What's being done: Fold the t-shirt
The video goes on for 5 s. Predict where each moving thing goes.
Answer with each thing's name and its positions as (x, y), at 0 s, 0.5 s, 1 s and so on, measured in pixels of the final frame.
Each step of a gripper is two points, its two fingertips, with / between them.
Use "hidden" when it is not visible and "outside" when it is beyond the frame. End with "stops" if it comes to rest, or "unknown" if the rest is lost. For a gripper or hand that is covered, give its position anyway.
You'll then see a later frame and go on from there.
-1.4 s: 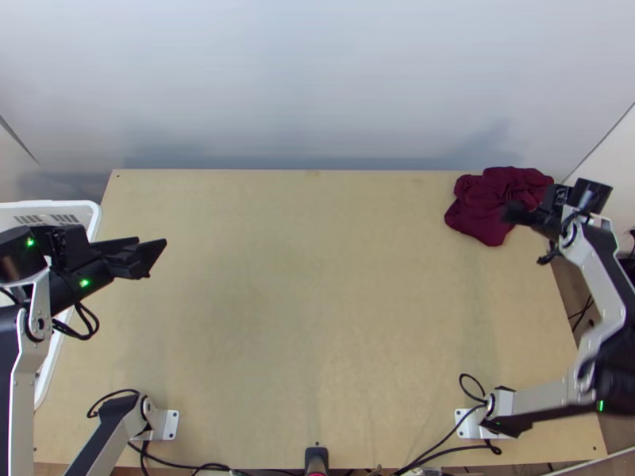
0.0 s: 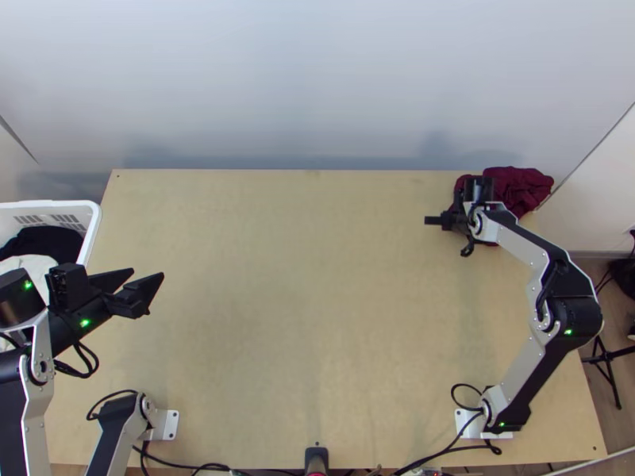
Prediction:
robot's left gripper: (136, 270)/(167, 277) (138, 265)/(169, 271) (140, 265)/(170, 270) (137, 266)/(168, 271) (134, 263)/(165, 268) (136, 256)/(166, 261) (132, 254)/(162, 258) (100, 240)/(133, 234) (115, 235)/(149, 233) (133, 239)/(169, 238) (139, 264)/(175, 267)
robot's right gripper: (448, 219)/(448, 219) (475, 229)/(475, 229) (465, 209)/(465, 209) (460, 214)/(460, 214) (488, 221)/(488, 221) (509, 245)/(509, 245) (509, 237)/(521, 239) (477, 248)/(510, 249) (478, 252)/(517, 249) (480, 267)/(519, 265) (471, 279)/(514, 278)

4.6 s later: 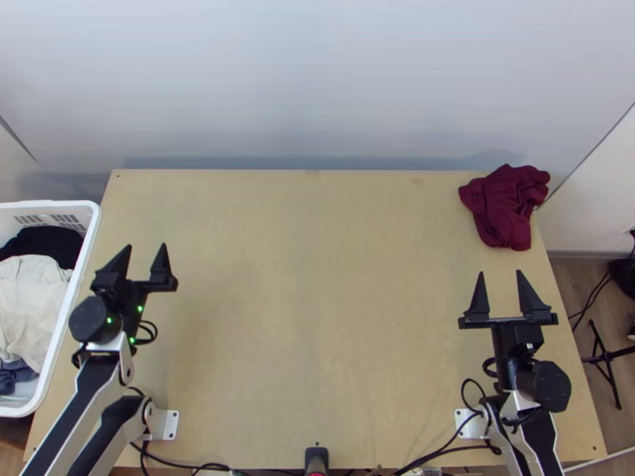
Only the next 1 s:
robot's left gripper: (135, 244)/(171, 244) (139, 269)/(176, 274) (152, 285)/(187, 291)
robot's right gripper: (480, 270)/(520, 269) (472, 280)/(515, 281) (479, 283)/(522, 286)

